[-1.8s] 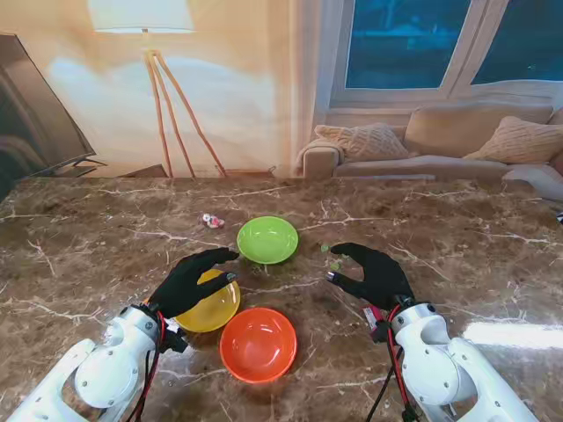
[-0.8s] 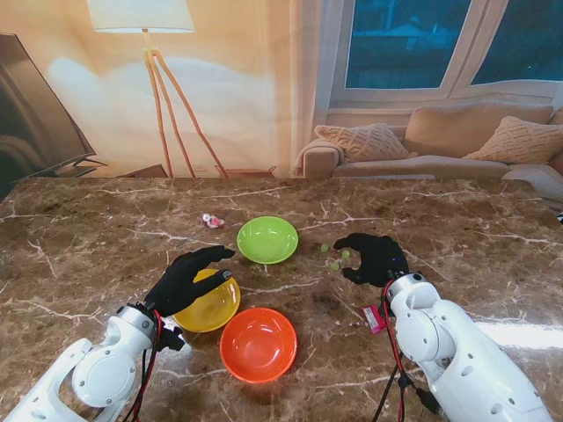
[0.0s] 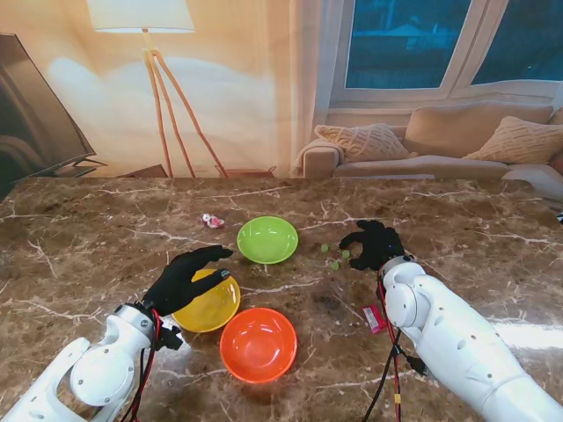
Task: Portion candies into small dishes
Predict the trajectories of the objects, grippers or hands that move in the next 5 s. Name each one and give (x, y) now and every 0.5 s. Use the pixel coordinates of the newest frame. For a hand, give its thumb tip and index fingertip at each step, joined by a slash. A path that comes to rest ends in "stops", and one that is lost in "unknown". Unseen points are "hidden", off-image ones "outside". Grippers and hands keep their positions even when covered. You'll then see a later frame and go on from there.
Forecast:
green round candy: (346, 254) (346, 254) (347, 254) (349, 255) (349, 255) (349, 255) (348, 255) (347, 256) (345, 260) (322, 276) (290, 306)
right hand: (350, 263)/(340, 246) (348, 261)/(341, 246) (347, 260)/(341, 251) (350, 260)/(344, 249) (351, 260)/(346, 249) (350, 260)/(347, 250) (349, 261)/(346, 251) (347, 261)/(346, 251) (344, 266)/(344, 256) (321, 282)/(320, 271) (291, 313)/(288, 300)

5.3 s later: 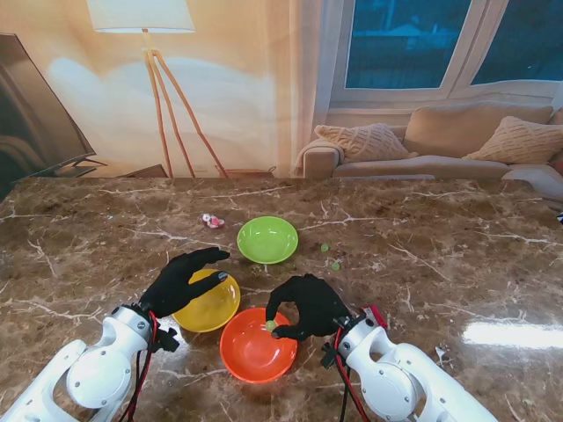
green round candy: (271, 325) (247, 363) (254, 349) stops
right hand: (274, 333)/(269, 320) (281, 324)/(270, 299) (321, 281)/(315, 265) (336, 277)/(330, 260) (337, 272)/(333, 258) (338, 272)/(335, 261) (335, 271)/(333, 262) (334, 269)/(332, 261) (335, 269)/(333, 261) (335, 271)/(333, 264) (331, 273)/(328, 266)

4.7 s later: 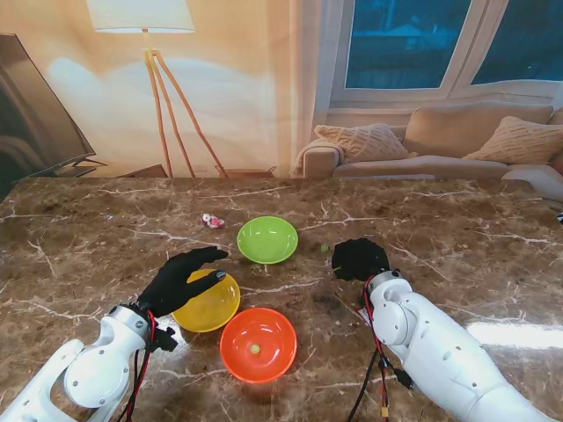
green round candy: (337, 269) (327, 268) (302, 299) (270, 347) (258, 360) (254, 361) stops
right hand: (336, 273)/(333, 266) (326, 273)/(323, 266) (304, 297)/(298, 287) (274, 334)/(265, 320) (287, 314)/(276, 297) (313, 277)/(303, 257) (321, 265)/(314, 242) (325, 257)/(320, 236) (325, 254)/(321, 239) (325, 253)/(321, 243) (325, 253)/(320, 244)

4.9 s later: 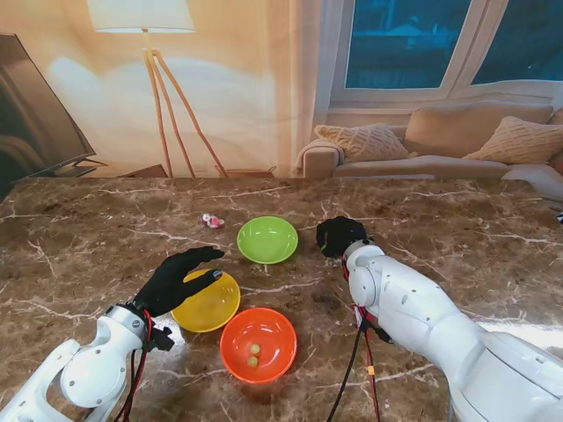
green round candy: (323, 247) (323, 250) (309, 272) (291, 298) (263, 336) (257, 336) stops
pink candy packet: (362, 317) (362, 318) (362, 318) (362, 318) (362, 318) hidden hidden (362, 318) (360, 317) (356, 315) (349, 305)
right hand: (325, 252)/(320, 244) (325, 255)/(320, 248) (311, 277)/(305, 271) (283, 320)/(275, 316) (267, 347)/(256, 339) (295, 332)/(286, 319) (322, 317)/(318, 301) (353, 312)/(363, 299) (357, 318)/(367, 302) (355, 326)/(358, 305) (349, 313)/(350, 295)

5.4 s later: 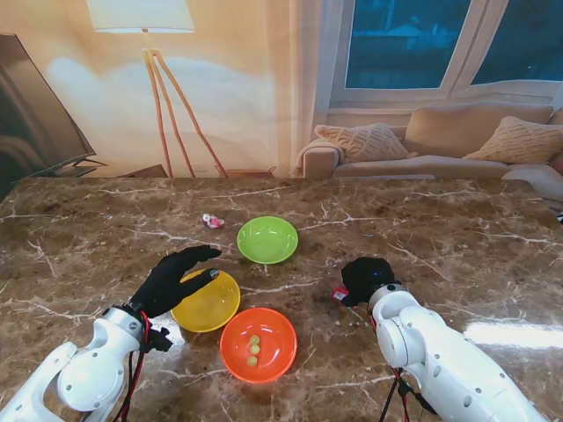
pink candy packet: (344, 295) (338, 293) (339, 292) (333, 292) (331, 294) (331, 289) (313, 256) (287, 233) (277, 233) (270, 245) (259, 246)
right hand: (344, 302)/(346, 287) (338, 299)/(337, 283) (340, 296)/(335, 283) (335, 297)/(329, 284) (334, 300)/(328, 287) (333, 296)/(329, 282) (312, 263)/(310, 249) (286, 240)/(285, 227) (275, 233)/(275, 220) (280, 234)/(282, 219) (297, 239)/(301, 218)

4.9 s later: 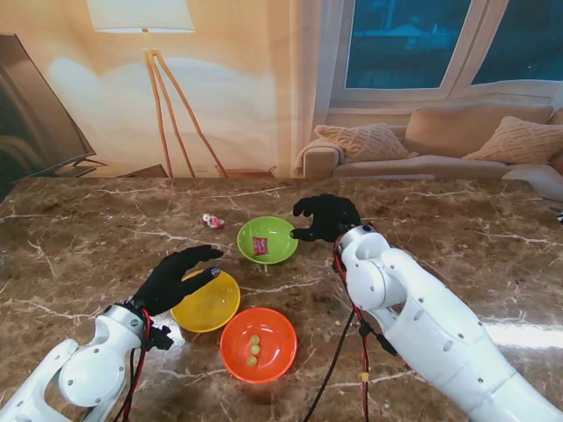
left hand: (218, 272)/(223, 253) (221, 273)/(225, 254) (230, 274)/(235, 257) (227, 261)/(231, 247) (203, 237)/(207, 221) (191, 228)/(196, 207) (197, 223)/(206, 198) (210, 219)/(213, 200) (220, 222)/(222, 210) (218, 225)/(220, 217) (207, 229)/(209, 223)
right hand: (291, 234)/(295, 214) (321, 264)/(327, 238) (339, 284)/(349, 258) (340, 284)/(350, 259) (340, 279)/(350, 253) (339, 276)/(350, 252) (338, 273)/(347, 251) (338, 273)/(347, 251) stops

